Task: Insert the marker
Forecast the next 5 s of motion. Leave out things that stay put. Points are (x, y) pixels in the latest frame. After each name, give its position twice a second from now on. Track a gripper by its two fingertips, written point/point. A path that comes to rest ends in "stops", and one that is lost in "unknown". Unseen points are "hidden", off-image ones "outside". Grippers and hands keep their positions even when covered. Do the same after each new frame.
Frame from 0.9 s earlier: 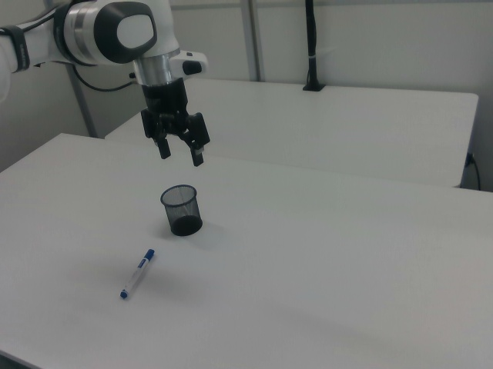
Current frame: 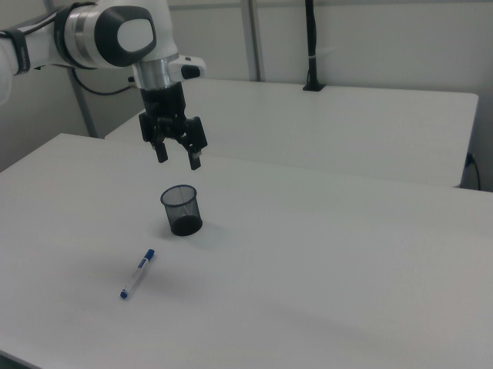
blue and white marker: (138, 274) (138, 274) (138, 274) (138, 274) (138, 274) (136, 272) (134, 270) (140, 240) (151, 189) (163, 177) (175, 178)
gripper: (196, 168)/(166, 162) (181, 192)/(151, 186) (164, 224)/(135, 220) (158, 247)/(131, 244) (151, 256)/(134, 255) (151, 257)/(138, 256) (148, 257)/(143, 256) (150, 234)/(144, 233) (159, 168)/(153, 167) (194, 138)/(189, 137) (199, 153)/(194, 151)

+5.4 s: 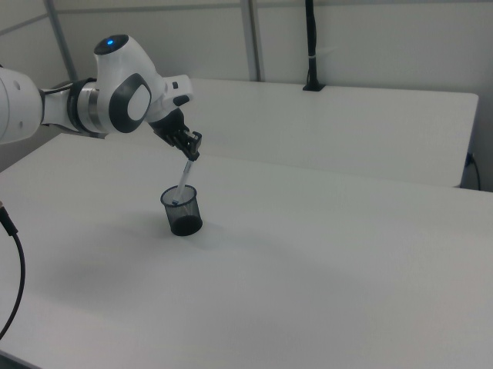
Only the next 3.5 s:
blue and white marker: (185, 178) (186, 180) (186, 182) (185, 191) (183, 200) (183, 205) stops
gripper: (196, 157)/(192, 156) (195, 156)/(190, 155) (197, 162)/(191, 160) (202, 168)/(185, 163) (187, 175)/(162, 168) (173, 172)/(141, 166) (180, 173)/(148, 166) (186, 170)/(155, 162)

